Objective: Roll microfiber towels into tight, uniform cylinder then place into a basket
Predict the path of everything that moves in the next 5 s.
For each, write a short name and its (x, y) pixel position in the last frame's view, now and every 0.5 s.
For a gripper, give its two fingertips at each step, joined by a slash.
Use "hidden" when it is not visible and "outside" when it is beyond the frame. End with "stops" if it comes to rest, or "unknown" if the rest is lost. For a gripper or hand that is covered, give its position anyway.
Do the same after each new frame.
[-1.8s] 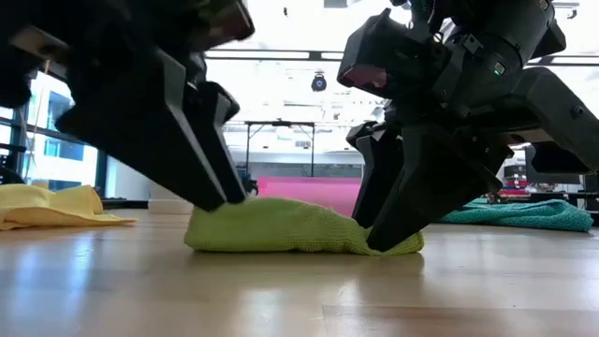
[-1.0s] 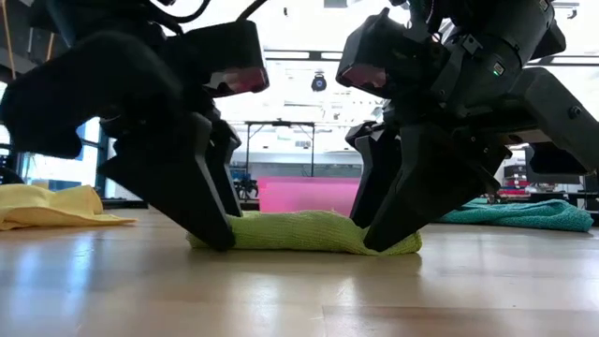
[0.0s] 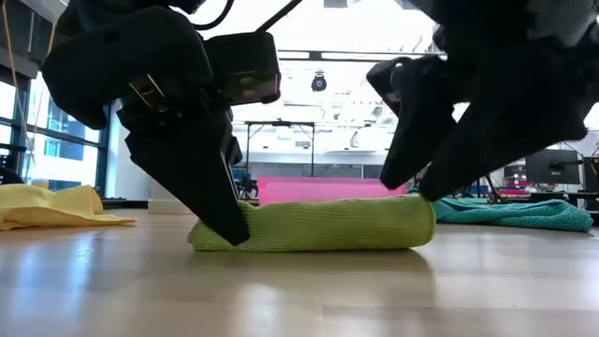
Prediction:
lime green microfiber towel: (314, 226) (319, 229) (320, 226) (311, 229) (306, 232) (306, 233) (306, 227) (309, 224) (307, 224) (300, 223) (300, 222)
robot's left gripper: (230, 250)/(229, 250) (233, 248)/(232, 247) (238, 246)/(238, 245) (237, 245)/(236, 243) (228, 245)/(228, 243) (221, 242)/(220, 239) (218, 214)/(218, 210) (231, 208)/(233, 204) (229, 220)/(233, 217) (227, 225)/(230, 222) (227, 226)/(231, 223)
robot's right gripper: (414, 191)/(383, 182) (399, 233)/(376, 216) (421, 189)/(393, 177) (408, 250)/(386, 229) (405, 262)/(402, 259) (417, 254)/(416, 254) (413, 230)/(413, 230) (401, 241)/(401, 241) (390, 242)/(390, 243) (391, 183)/(384, 198) (414, 185)/(382, 176)

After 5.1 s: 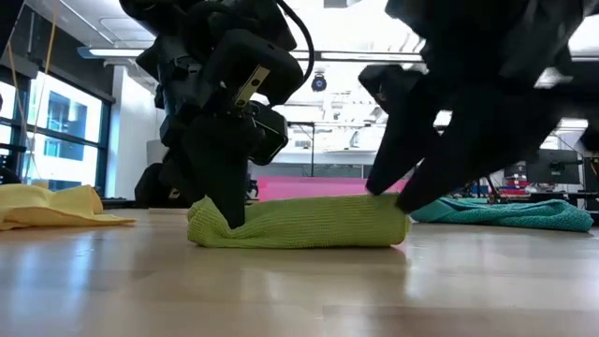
robot's left gripper: (228, 226)/(232, 223) (229, 226)/(232, 223) (239, 222)/(242, 218) (240, 220)/(243, 217) (242, 213)/(245, 209) (246, 215)/(248, 204) (235, 160)/(232, 143) (254, 137)/(241, 133) (254, 176)/(232, 177) (244, 209)/(222, 217) (223, 239)/(217, 238)
robot's right gripper: (393, 204)/(369, 189) (369, 215)/(356, 201) (359, 229)/(344, 215) (366, 251)/(346, 239) (377, 266)/(373, 264) (388, 270)/(386, 269) (418, 277)/(416, 278) (414, 277)/(413, 277) (409, 276)/(408, 276) (406, 275)/(405, 276) (406, 272)/(404, 272)

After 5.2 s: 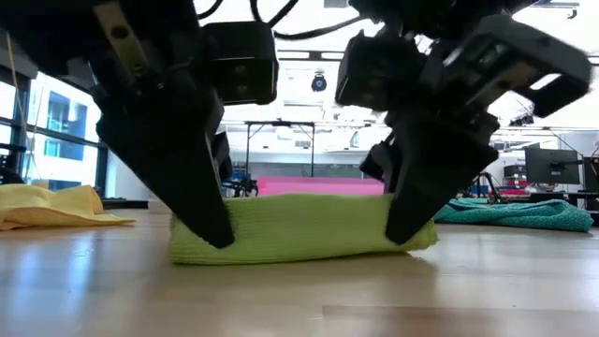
lime green microfiber towel: (299, 227) (277, 231) (277, 230) (291, 224) (268, 225) (247, 226) (236, 226) (263, 226) (299, 225) (323, 220) (326, 217)
robot's left gripper: (207, 238)/(206, 237) (185, 238)/(184, 236) (196, 226)/(196, 224) (224, 194)/(225, 190) (199, 215)/(200, 212) (208, 208)/(208, 204) (206, 208)/(206, 204) (188, 219)/(185, 192) (230, 194)/(223, 174) (197, 86)/(191, 71) (255, 77)/(257, 63)
robot's right gripper: (400, 245)/(398, 246) (438, 227)/(411, 227) (472, 192)/(412, 175) (467, 193)/(415, 175) (397, 229)/(367, 205) (365, 238)/(342, 216) (348, 261)/(332, 243) (391, 281)/(390, 280) (456, 248)/(456, 248) (412, 231)/(412, 231) (402, 215)/(402, 215)

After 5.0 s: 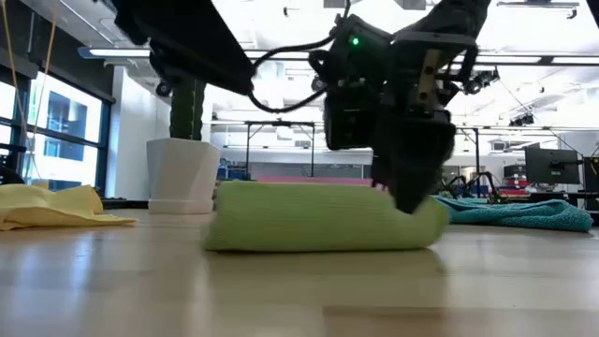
lime green microfiber towel: (326, 217) (313, 216) (301, 220) (292, 223) (292, 224) (291, 223) (284, 222) (273, 218) (294, 220) (318, 212) (322, 207)
robot's left gripper: (255, 77)/(257, 63) (273, 176)/(278, 169) (239, 229)/(245, 225) (231, 245)/(231, 245) (228, 249)/(228, 248) (226, 249)/(227, 249) (226, 250)/(226, 249) (231, 196)/(232, 190) (184, 183)/(175, 166) (252, 147)/(242, 135) (253, 152)/(245, 147)
robot's right gripper: (402, 215)/(402, 215) (384, 216)/(384, 216) (367, 210)/(366, 213) (363, 190)/(338, 192) (358, 202)/(336, 185) (390, 213)/(364, 196) (362, 258)/(329, 226) (352, 265)/(341, 256) (390, 260)/(388, 262) (388, 229)/(388, 234) (395, 232)/(395, 239)

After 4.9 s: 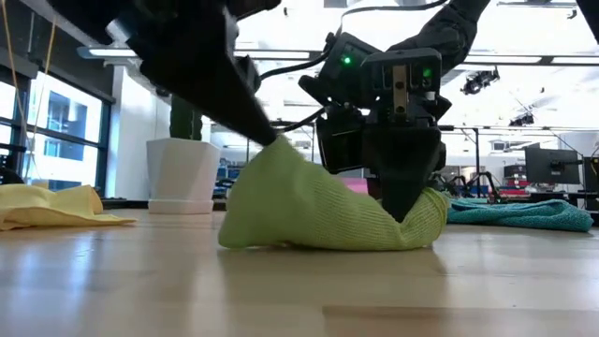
lime green microfiber towel: (322, 206) (322, 213) (327, 223) (325, 228) (330, 215) (318, 219) (318, 221) (320, 222) (319, 229) (318, 235) (331, 230)
robot's left gripper: (282, 133)/(277, 126) (257, 119)/(255, 117) (282, 167)/(282, 163) (271, 244)/(275, 241) (246, 260)/(247, 260) (245, 261)/(245, 261) (246, 260)/(247, 260) (247, 260)/(248, 259) (248, 259)/(249, 259) (258, 247)/(258, 241) (198, 221)/(187, 225)
robot's right gripper: (395, 232)/(395, 239) (390, 236)/(390, 243) (388, 237)/(388, 244) (384, 235)/(383, 241) (396, 180)/(368, 187) (406, 212)/(362, 184) (424, 183)/(390, 159) (444, 176)/(398, 154) (411, 246)/(371, 214) (410, 249)/(399, 242) (434, 255)/(432, 255)

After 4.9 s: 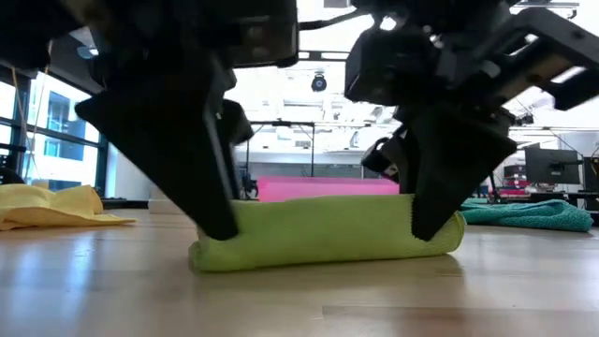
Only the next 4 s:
lime green microfiber towel: (327, 232) (346, 219) (335, 214) (342, 214) (344, 219) (349, 221) (348, 220) (352, 198) (360, 143)
robot's left gripper: (229, 227)/(219, 228) (143, 155)/(127, 158) (289, 63)/(291, 55) (308, 150)/(318, 154) (310, 205)/(321, 215) (298, 238)/(310, 250) (300, 243)/(302, 244) (314, 212)/(315, 213) (339, 130)/(339, 130)
robot's right gripper: (434, 258)/(431, 258) (427, 233)/(425, 235) (393, 220)/(393, 222) (403, 217)/(403, 219) (404, 219)/(403, 221) (433, 206)/(414, 231) (467, 140)/(444, 169) (484, 59)/(456, 88) (495, 41)/(463, 70)

